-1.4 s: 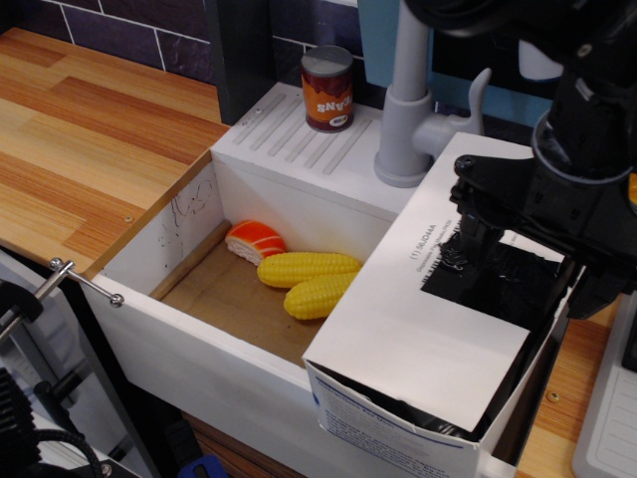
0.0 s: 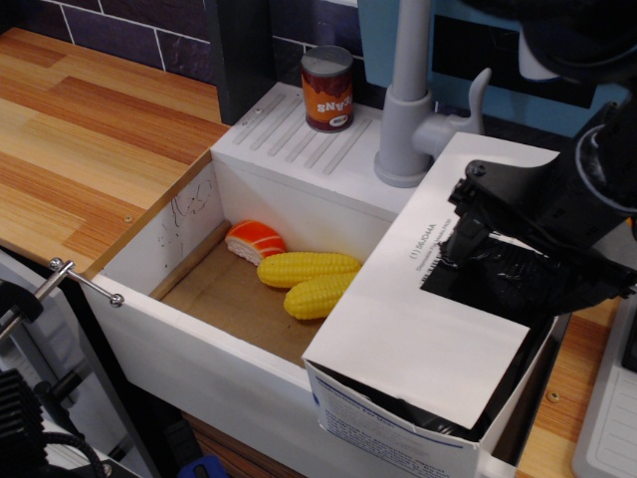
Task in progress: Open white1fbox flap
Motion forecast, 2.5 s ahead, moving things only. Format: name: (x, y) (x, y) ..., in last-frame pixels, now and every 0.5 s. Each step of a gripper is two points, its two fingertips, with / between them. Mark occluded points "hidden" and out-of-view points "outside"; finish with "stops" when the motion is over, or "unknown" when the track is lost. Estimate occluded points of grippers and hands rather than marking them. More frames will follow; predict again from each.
white box flap with black tape: (454, 268) (441, 237) (429, 206) (376, 185) (335, 184) (317, 193)
black robot gripper: (449, 261)/(533, 321) (418, 201)/(500, 265) (387, 141)/(467, 210) (311, 89)/(377, 149) (246, 86)/(309, 132) (228, 121)/(291, 167)

